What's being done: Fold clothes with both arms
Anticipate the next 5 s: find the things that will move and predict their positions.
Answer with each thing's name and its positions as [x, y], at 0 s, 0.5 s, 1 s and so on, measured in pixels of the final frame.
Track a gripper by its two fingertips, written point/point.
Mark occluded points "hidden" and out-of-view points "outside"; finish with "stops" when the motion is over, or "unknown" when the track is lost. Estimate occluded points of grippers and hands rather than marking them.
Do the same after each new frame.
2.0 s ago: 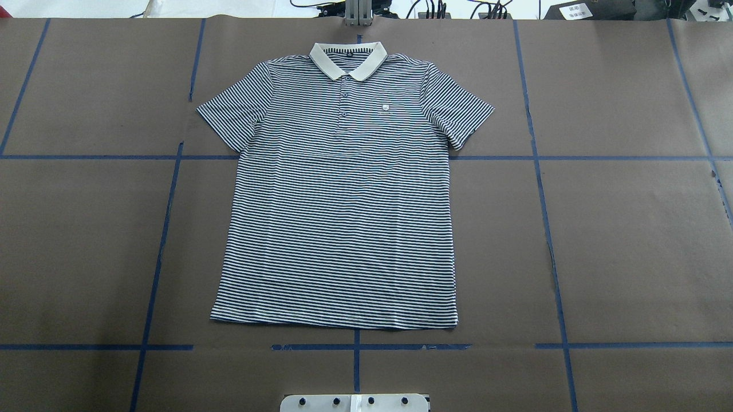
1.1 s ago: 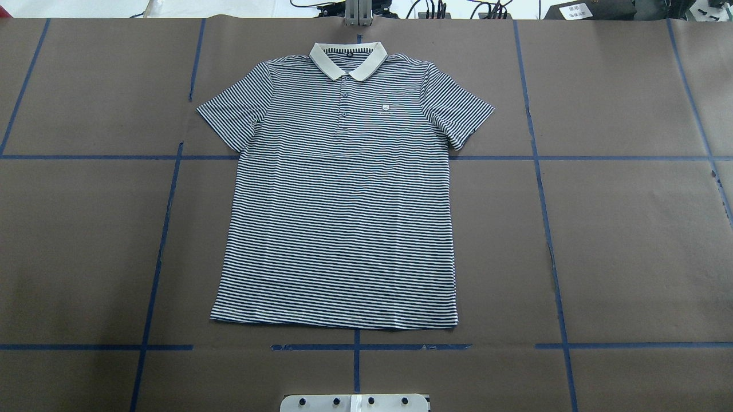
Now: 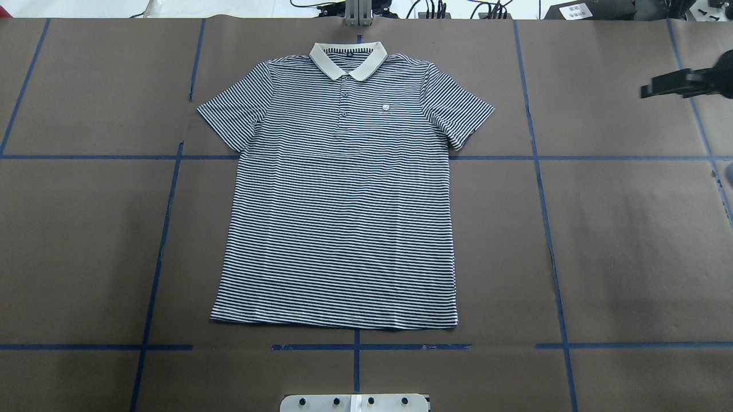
robot's right gripper: [647, 95]/[686, 94] [515, 90]/[549, 94] [485, 100]/[514, 102] [480, 111]/[505, 112] [477, 109]/[501, 111] [477, 110]/[498, 112] [481, 111]/[493, 111] [475, 102]/[475, 102] [432, 96]/[432, 96] [403, 101]/[404, 101] [389, 103]/[393, 104]

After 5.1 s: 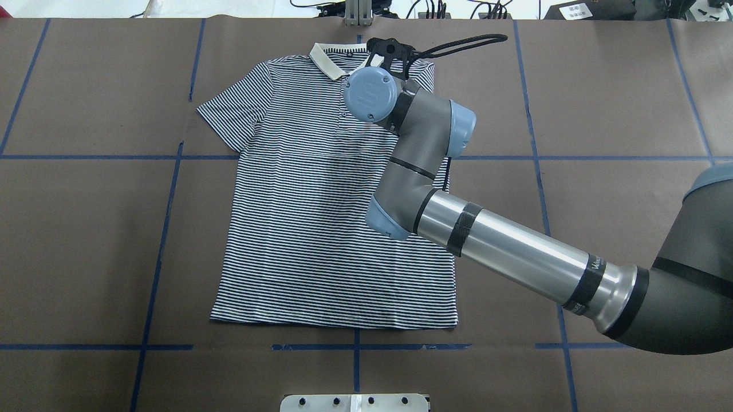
robot's left gripper: outside outside [16, 55]/[46, 80] [102, 78]/[133, 85] [169, 87]/[195, 88] [190, 100]/[211, 100] [193, 107]/[213, 108] [200, 107]/[209, 107] [214, 100]/[215, 100] [268, 99]/[269, 99] [303, 111]/[304, 111]
robot's right gripper: [380, 99]/[394, 103] [373, 77]/[413, 81] [440, 65]/[482, 62] [521, 75]/[563, 68] [531, 79]/[573, 71] stops

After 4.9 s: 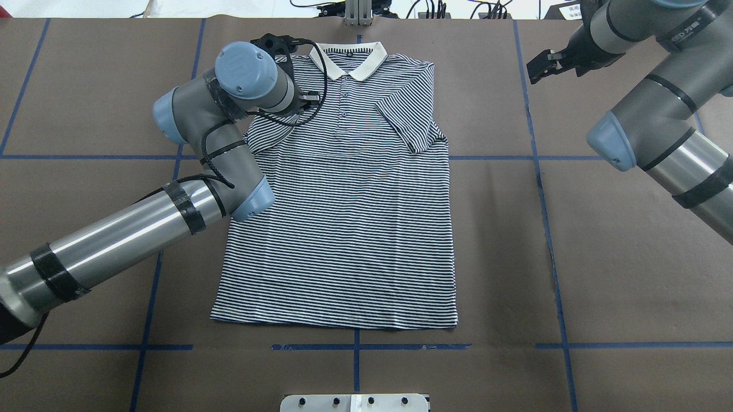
robot's left gripper: [300, 109]/[300, 109] [301, 112]/[312, 112] [278, 117]/[316, 121] [251, 135]/[291, 139] [204, 187]/[244, 194] [190, 264]/[219, 261] [201, 295]/[225, 289] [210, 302]/[230, 297] [210, 304]/[230, 299] [212, 307]/[229, 303] [213, 310]/[230, 306]
robot's right gripper: [532, 80]/[574, 73] [531, 81]/[573, 74] [502, 99]/[544, 95] [453, 162]/[496, 166] [427, 262]/[470, 273] [428, 307]/[460, 322] stops

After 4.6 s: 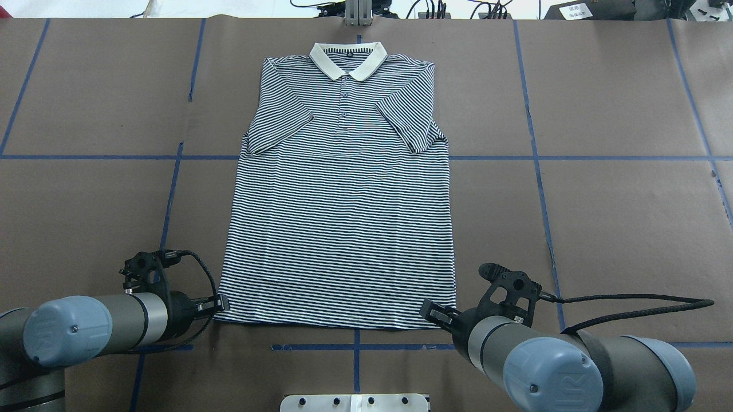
striped polo shirt: [342, 195] [342, 195] [342, 195] [343, 195] [344, 195] [344, 195] [344, 195] [344, 195] [344, 195] [348, 208] [354, 258]
robot's left gripper: [213, 307]/[229, 303] [214, 310]/[230, 306] [223, 309]/[224, 309] [227, 309]/[228, 309] [233, 308]/[234, 308] [234, 308]/[235, 308] [235, 309]/[235, 309] [236, 309]/[236, 309] [236, 309]/[237, 309] [236, 323]/[236, 322] [215, 361]/[216, 360]
robot's right gripper: [430, 308]/[464, 323] [430, 308]/[464, 323] [430, 307]/[464, 322] [429, 311]/[459, 325] [439, 317]/[460, 328] [441, 319]/[463, 330] [442, 318]/[461, 328] [443, 318]/[458, 326] [449, 317]/[450, 317] [466, 316]/[467, 316] [514, 336]/[515, 336]

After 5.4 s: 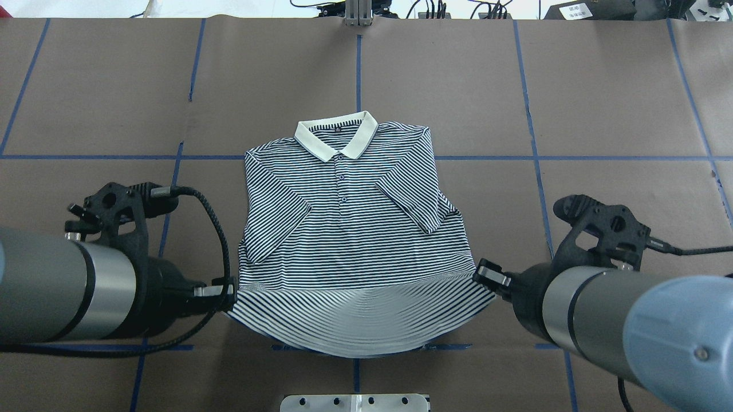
striped polo shirt: [354, 243] [350, 207] [346, 201] stops
robot's left gripper: [227, 308]/[228, 308] [225, 218]/[225, 217] [230, 154]/[230, 154] [227, 127]/[228, 127] [227, 130]/[228, 130] [237, 151]/[237, 151] [239, 160]/[242, 160] [207, 162]/[241, 167] [181, 191]/[220, 194] [220, 238]/[246, 235] [233, 255]/[257, 252]
robot's right gripper: [496, 287]/[497, 287] [479, 195]/[480, 196] [449, 143]/[450, 144] [437, 129]/[438, 129] [436, 129]/[437, 130] [438, 132]/[439, 132] [439, 131]/[444, 134] [436, 119]/[472, 132] [450, 119]/[491, 130] stops

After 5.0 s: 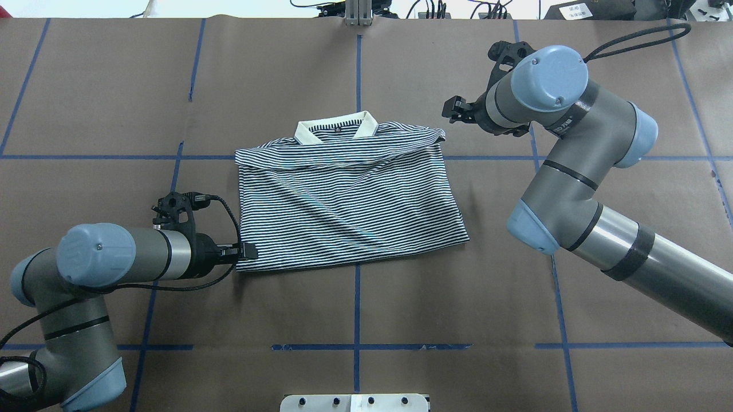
striped polo shirt: [346, 196] [346, 196] [343, 194] [334, 188] [324, 182] [309, 167] [287, 139] [280, 133] stops
robot's left gripper: [233, 255]/[257, 252] [237, 260]/[256, 257] [245, 259]/[246, 259] [240, 257]/[241, 257] [212, 214]/[213, 214] [205, 122]/[206, 122] [194, 54]/[195, 54] [167, 53]/[193, 58] [159, 55]/[197, 64] stops
robot's right gripper: [453, 120]/[493, 131] [456, 121]/[496, 132] [456, 121]/[497, 133] [457, 123]/[498, 134] [457, 123]/[497, 135] [456, 123]/[496, 135] [455, 123]/[495, 134] [447, 123]/[488, 135] [389, 90]/[425, 109] [348, 97]/[382, 116] [347, 114]/[371, 126]

